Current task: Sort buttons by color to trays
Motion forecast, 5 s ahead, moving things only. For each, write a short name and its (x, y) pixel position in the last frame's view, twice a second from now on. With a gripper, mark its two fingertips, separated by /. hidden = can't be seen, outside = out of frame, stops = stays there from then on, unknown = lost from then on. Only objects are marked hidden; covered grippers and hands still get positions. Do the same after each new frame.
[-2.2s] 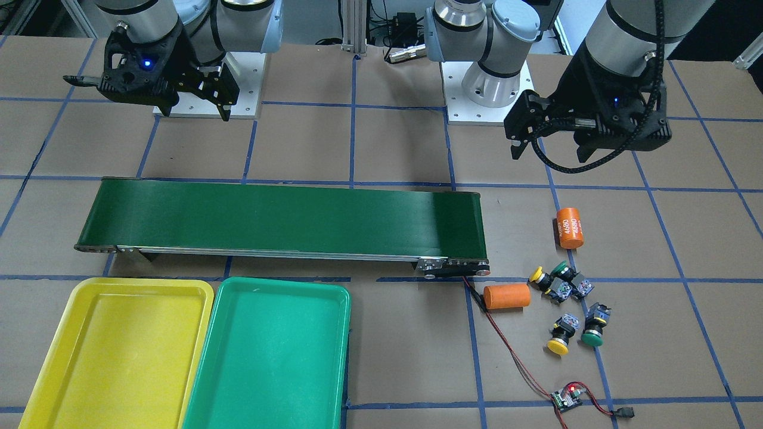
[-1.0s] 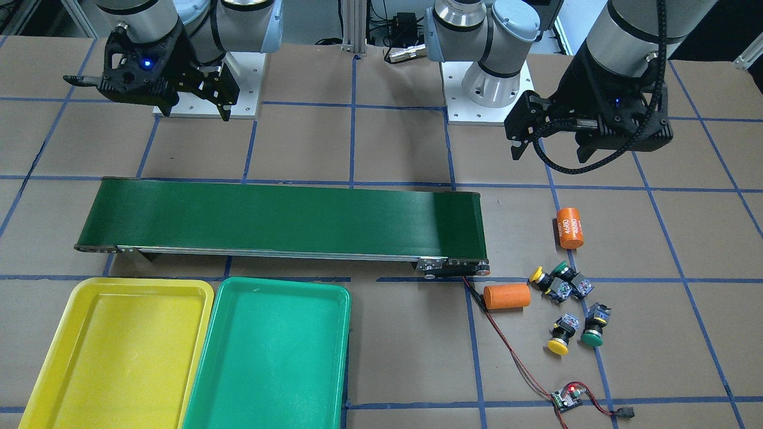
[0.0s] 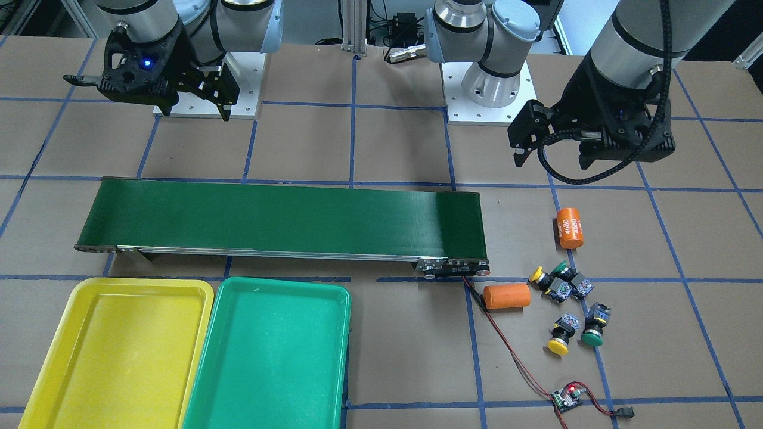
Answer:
plain orange cylinder: (507, 297) (507, 297) (507, 297) (507, 297) (507, 297) (507, 297) (516, 296) (516, 285) (499, 257) (476, 239) (454, 223)
robot's left gripper: (577, 166)/(518, 164) (564, 211)/(508, 206) (547, 278)/(499, 252) (544, 313)/(497, 303) (535, 307)/(495, 314) (526, 303)/(487, 309) (526, 302)/(488, 305) (553, 304)/(516, 306) (515, 269)/(474, 266) (481, 228)/(440, 224) (474, 232)/(433, 228)

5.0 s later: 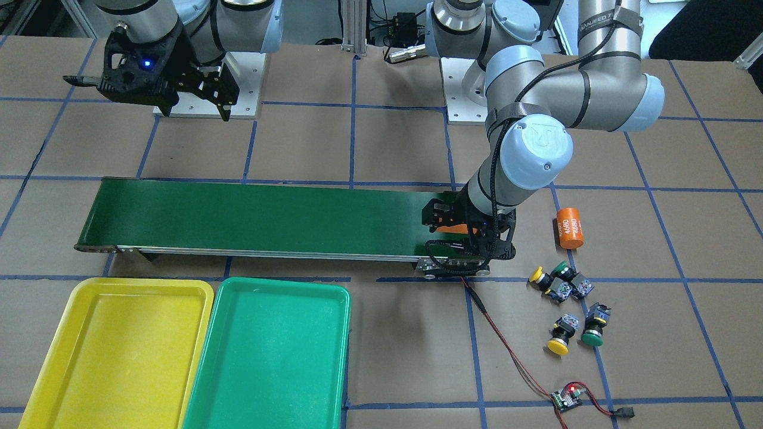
plain orange cylinder: (454, 223) (450, 225) (447, 227) (440, 228) (430, 228) (419, 226) (409, 226) (400, 226) (390, 225) (381, 224) (371, 224)
robot's left gripper: (474, 232)/(433, 228) (469, 232)/(430, 228) (464, 235)/(426, 231) (470, 234)/(428, 229) (548, 237)/(506, 228) (597, 231)/(562, 217) (594, 229)/(561, 217) (584, 231)/(555, 222) (579, 232)/(556, 226) (569, 232)/(551, 228) (577, 232)/(557, 228)

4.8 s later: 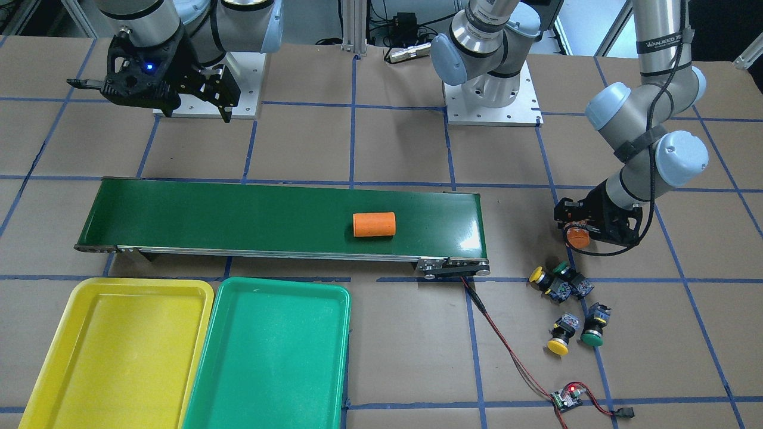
plain orange cylinder: (374, 224) (365, 224) (355, 224) (345, 223) (335, 223) (326, 223) (316, 223) (307, 222) (298, 222) (288, 221) (279, 221)
orange cylinder marked 4680: (577, 228) (538, 236) (503, 227) (469, 215) (446, 211) (439, 219) (431, 222) (422, 220) (413, 219) (404, 219) (394, 218)
robot's left gripper: (576, 231)/(557, 226) (547, 242)/(526, 232) (490, 236)/(478, 217) (461, 227)/(456, 207) (451, 228)/(447, 209) (455, 238)/(442, 207) (475, 256)/(455, 218) (528, 290)/(495, 248) (588, 332)/(548, 293) (629, 352)/(588, 317) (623, 340)/(583, 311)

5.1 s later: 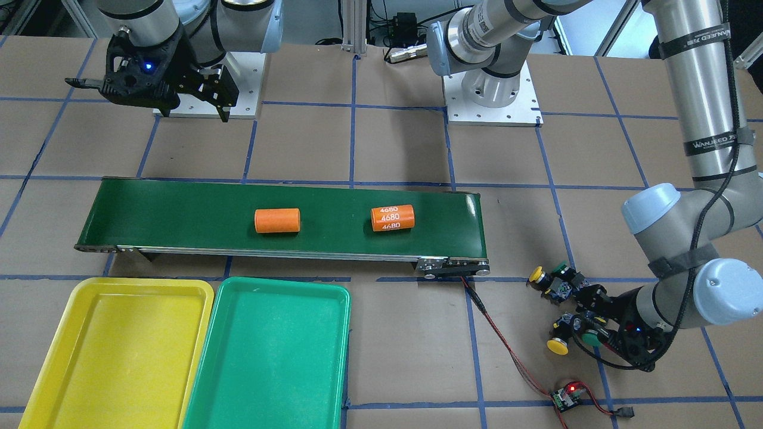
plain orange cylinder: (277, 220) (267, 220) (258, 220) (249, 220) (239, 220) (230, 219) (220, 219) (211, 218) (201, 218) (191, 217) (182, 217)
orange cylinder marked 4680: (392, 218) (384, 217) (375, 217) (365, 217) (356, 217) (346, 217) (337, 216) (327, 216) (318, 215) (309, 215) (300, 214)
green push button: (595, 325) (601, 326) (604, 324) (550, 289) (497, 253) (454, 227) (439, 225) (423, 222) (412, 221) (403, 221) (394, 220)
robot's left gripper: (620, 336)/(581, 309) (625, 329)/(587, 309) (612, 320)/(597, 313) (569, 279)/(556, 265) (484, 244)/(478, 230) (453, 233)/(451, 220) (443, 231)/(439, 208) (511, 271)/(492, 231) (589, 335)/(556, 293) (586, 338)/(546, 311) (582, 338)/(548, 320)

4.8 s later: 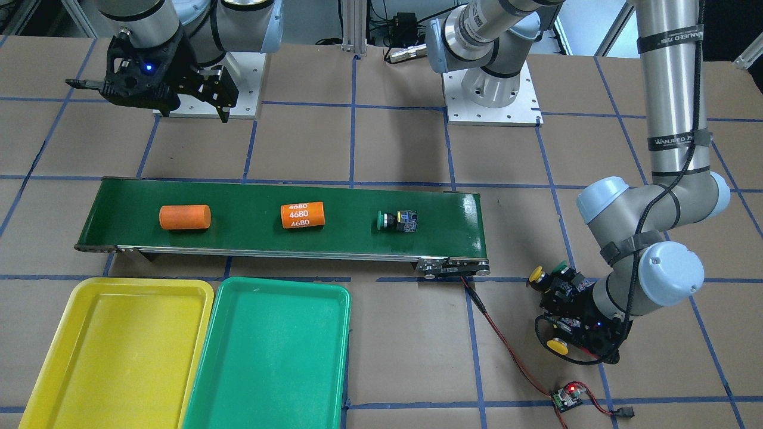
plain orange cylinder: (185, 217) (175, 217) (165, 217) (155, 216) (145, 216) (135, 215) (124, 215) (114, 215) (103, 214) (89, 218) (69, 228)
orange cylinder marked 4680: (303, 214) (293, 214) (283, 214) (274, 214) (264, 214) (254, 213) (244, 213) (234, 212) (224, 212) (214, 212) (203, 211)
green push button: (397, 220) (388, 220) (379, 220) (369, 220) (359, 219) (349, 219) (339, 219) (329, 218) (319, 218) (310, 218) (300, 218)
yellow push button: (561, 334) (561, 320) (560, 307) (517, 275) (462, 239) (432, 224) (421, 227) (410, 230) (399, 231) (389, 231) (379, 231)
robot's left gripper: (583, 336)/(545, 314) (573, 333)/(553, 324) (562, 301)/(543, 298) (512, 258)/(494, 259) (454, 217)/(436, 219) (436, 220)/(417, 220) (452, 224)/(412, 223) (554, 238)/(512, 242) (599, 280)/(562, 285) (599, 300)/(567, 312) (598, 292)/(570, 307)
robot's right gripper: (224, 119)/(171, 113) (224, 119)/(171, 113) (224, 119)/(171, 113) (225, 119)/(171, 113) (225, 119)/(171, 114) (225, 120)/(172, 114) (225, 120)/(172, 114) (224, 139)/(171, 129) (223, 153)/(183, 129) (226, 183)/(202, 150) (264, 212)/(246, 177)

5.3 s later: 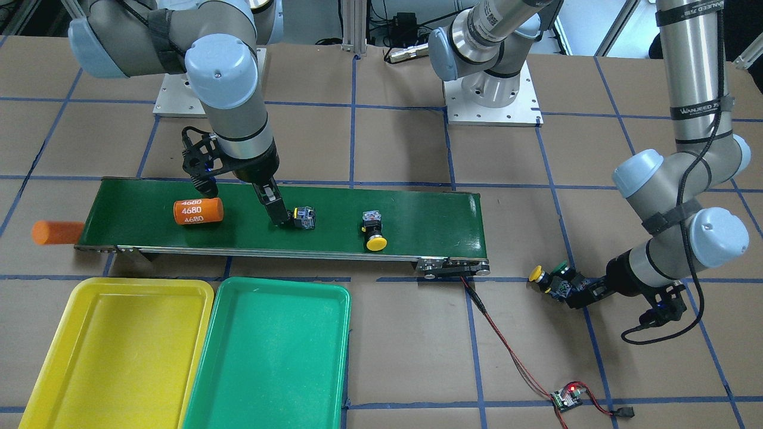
plain orange cylinder: (58, 232) (41, 231) (23, 230) (13, 229) stops
orange cylinder marked 4680: (198, 211) (188, 210) (178, 210) (168, 210) (158, 209) (147, 209) (137, 208) (127, 208) (117, 207) (107, 207) (98, 206)
green push button: (296, 218) (289, 220) (282, 223) (273, 235) (261, 256) (249, 278) (243, 294) (242, 303) (242, 312) stops
yellow push button: (373, 231) (363, 231) (353, 230) (343, 230) (333, 229) (324, 229) (314, 229) (304, 228) (294, 228) (284, 228) (275, 228)
green push button: (572, 279) (570, 279) (568, 280) (558, 272) (540, 258) (521, 243) (511, 235) hidden hidden hidden hidden
robot's left gripper: (597, 288)/(569, 304) (598, 286)/(569, 302) (589, 280)/(562, 294) (579, 284)/(564, 291) (592, 275)/(576, 281) (570, 251)/(553, 256) (471, 238)/(451, 239) (429, 241)/(409, 237) (420, 236)/(400, 232) (418, 230)/(399, 226) (424, 229)/(404, 226)
robot's right gripper: (276, 220)/(260, 185) (282, 239)/(269, 202) (281, 241)/(270, 211) (275, 236)/(269, 224) (258, 252)/(248, 241) (242, 287)/(227, 280) (246, 307)/(230, 302) (254, 303)/(211, 294) (252, 257)/(203, 247) (268, 212)/(221, 204) (280, 207)/(234, 202)

